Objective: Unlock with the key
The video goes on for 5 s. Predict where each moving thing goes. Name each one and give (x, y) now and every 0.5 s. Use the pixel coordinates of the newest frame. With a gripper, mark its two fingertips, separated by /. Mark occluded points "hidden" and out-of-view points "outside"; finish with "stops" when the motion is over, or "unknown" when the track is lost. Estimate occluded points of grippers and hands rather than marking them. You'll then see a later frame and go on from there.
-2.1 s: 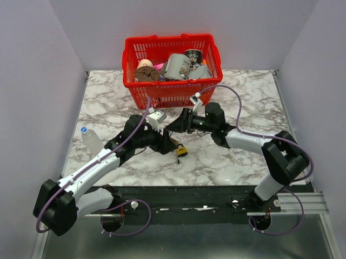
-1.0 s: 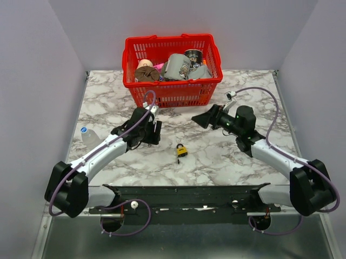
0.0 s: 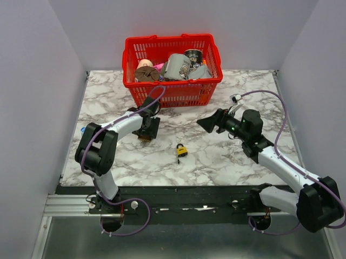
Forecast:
small silver keys: (230, 156) (230, 156) (230, 156) (230, 156) (230, 156) (230, 156) (230, 156) (230, 156) (227, 155) (224, 152) (204, 139)
robot's left gripper: (140, 135)/(152, 137) (141, 135)/(153, 137) (139, 135)/(153, 137) (139, 128)/(155, 131) (137, 113)/(155, 116) (138, 110)/(156, 113) (139, 110)/(156, 113) (140, 111)/(157, 114) (140, 111)/(157, 114) (140, 111)/(157, 114) (160, 117)/(172, 125)
robot's right gripper: (198, 120)/(208, 118) (198, 120)/(208, 118) (198, 121)/(208, 119) (199, 123)/(210, 121) (208, 127)/(223, 126) (220, 142)/(237, 141) (224, 152)/(238, 149) (226, 158)/(233, 156) (230, 157)/(230, 157) (225, 151)/(225, 151) (205, 137)/(205, 137)

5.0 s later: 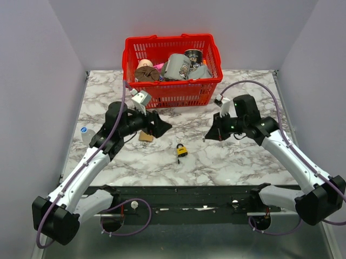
small silver keys: (204, 139) (189, 133) (187, 133) (186, 134) (186, 135) (185, 136) (181, 137) (182, 144) (182, 148) stops
robot's left gripper: (160, 117)/(172, 125) (178, 129)/(185, 143) (183, 130)/(188, 142) (187, 134)/(189, 139) (186, 139)/(186, 139) (181, 138)/(181, 138) (178, 139)/(178, 139) (180, 145)/(180, 145) (182, 149)/(182, 149) stops
robot's right gripper: (205, 137)/(205, 137) (191, 132)/(191, 132) (188, 132)/(188, 132) (188, 133)/(188, 133) (187, 132)/(187, 132) (189, 134)/(189, 134) (183, 141)/(186, 135) (182, 144)/(185, 136) (182, 149)/(185, 141) (183, 150)/(184, 146) (183, 149)/(183, 149)

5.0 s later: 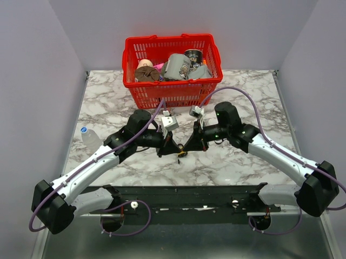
small silver keys: (182, 151) (181, 144) (185, 129) (183, 125) (182, 124) (182, 124) (181, 125) (180, 128) (180, 129) (180, 129) (180, 135)
robot's left gripper: (181, 151)/(181, 151) (169, 129)/(180, 144) (170, 126)/(183, 139) (180, 127)/(192, 140) (181, 127)/(192, 137) (183, 125)/(189, 131) (183, 134)/(183, 134) (177, 134)/(188, 145) (183, 129)/(192, 139) (189, 133)/(189, 134) (186, 138)/(186, 138)
robot's right gripper: (183, 149)/(183, 149) (185, 141)/(185, 141) (187, 128)/(187, 128) (186, 124)/(186, 124) (185, 123)/(185, 123) (184, 123)/(184, 123) (184, 124)/(184, 124) (182, 125)/(182, 125) (181, 126)/(181, 126) stops

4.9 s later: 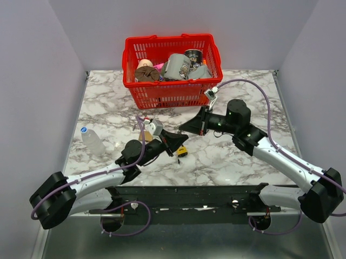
small silver keys: (179, 131) (184, 145) (189, 158) (189, 162) (190, 163) (189, 153) (183, 146) (184, 145) (185, 145) (185, 145) (183, 147)
robot's left gripper: (188, 135)/(188, 135) (188, 150)/(188, 150) (191, 166)/(191, 166) (191, 170)/(191, 170) (190, 170)/(190, 170) (179, 153)/(184, 166) (181, 141)/(184, 147) (181, 139)/(182, 143) (182, 140)/(182, 142) (183, 140)/(184, 142) (180, 145)/(180, 145)
robot's right gripper: (180, 126)/(180, 126) (187, 132)/(191, 128) (189, 152)/(189, 147) (189, 161)/(189, 157) (188, 160)/(188, 160) (189, 150)/(189, 150) (183, 142)/(183, 142) (186, 140)/(186, 140) (187, 141)/(187, 141) stops

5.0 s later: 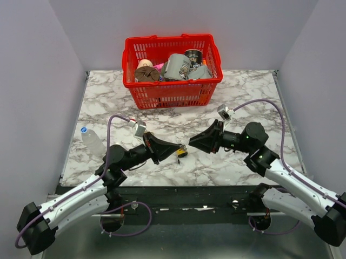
small silver keys: (183, 147) (183, 166) (182, 172) (182, 173) (183, 167) (190, 153) (198, 149) (200, 150) (199, 154) (195, 161) (192, 165)
robot's left gripper: (180, 146)/(180, 146) (182, 163)/(182, 163) (181, 167)/(181, 167) (181, 167)/(181, 167) (177, 155)/(182, 165) (163, 143)/(177, 147) (166, 150)/(181, 148) (174, 152)/(188, 149) (176, 152)/(187, 150) (179, 151)/(187, 149) (182, 152)/(190, 149)
robot's right gripper: (189, 142)/(190, 139) (188, 159)/(188, 152) (185, 169)/(185, 162) (183, 170)/(182, 167) (181, 167)/(181, 167) (196, 147)/(196, 147) (200, 152)/(200, 152) (202, 150)/(202, 150) (203, 153)/(203, 153) (199, 162)/(199, 162) (193, 165)/(193, 165)

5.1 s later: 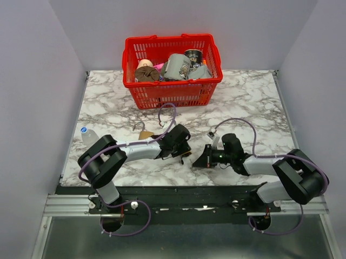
small silver keys: (191, 165) (189, 163) (188, 163) (188, 162) (188, 162) (188, 162) (187, 161) (186, 160) (185, 158) stops
robot's right gripper: (193, 164)/(193, 164) (191, 162)/(191, 162) (190, 161)/(190, 161) (190, 160)/(190, 160) (190, 160)/(190, 160) (190, 159)/(190, 159) (189, 158)/(189, 158) (188, 157)/(188, 157) (187, 156)/(187, 156) (186, 153)/(186, 153) (187, 153)/(187, 153)

